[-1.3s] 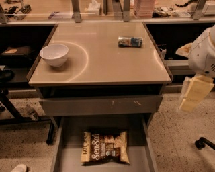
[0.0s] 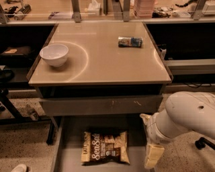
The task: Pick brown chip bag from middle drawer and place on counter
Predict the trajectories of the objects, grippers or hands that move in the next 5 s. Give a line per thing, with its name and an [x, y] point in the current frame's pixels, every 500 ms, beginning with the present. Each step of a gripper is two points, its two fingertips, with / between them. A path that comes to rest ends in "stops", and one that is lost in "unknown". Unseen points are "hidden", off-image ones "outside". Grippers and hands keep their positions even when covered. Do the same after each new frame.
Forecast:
robot gripper with yellow fingers: [140, 115]/[147, 167] [138, 119]/[144, 168] [134, 122]/[139, 168] [131, 126]/[135, 168] [127, 130]/[130, 168] [122, 127]/[125, 164] [120, 128]/[123, 164] [118, 131]/[121, 165] [117, 134]/[118, 163] [116, 136]/[117, 160] [116, 139]/[116, 157]

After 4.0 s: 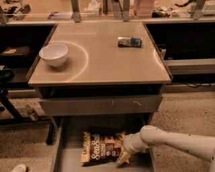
brown chip bag: [105, 147] [105, 147] [105, 147] [104, 146] [105, 148] [106, 147] [109, 140] [112, 129] [113, 124] [115, 112] [117, 86]
robot gripper with yellow fingers: [117, 134]/[118, 163] [116, 136]/[117, 160] [116, 139]/[116, 157] [116, 141]/[115, 154] [116, 141]/[116, 152] [118, 138]/[119, 150] [123, 130]/[125, 143] [127, 118]/[130, 132] [128, 113]/[131, 127] [131, 99]/[134, 114] [136, 71]/[138, 87]

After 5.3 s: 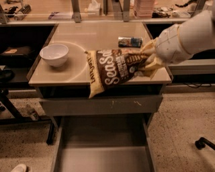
brown chip bag: [119, 68] [120, 61] [122, 55] [126, 40] [132, 28] [133, 25] [126, 30] [121, 37] [127, 47] [130, 53] [131, 53]
robot gripper with yellow fingers: [140, 53]/[141, 68] [141, 46]/[142, 62] [142, 39]/[142, 56] [149, 28]/[145, 44] [155, 23]/[149, 36] [156, 25]/[148, 34] [148, 28]/[141, 37] [143, 31]/[136, 42] [147, 40]/[141, 51] [150, 46]/[144, 56] [151, 46]/[145, 57]

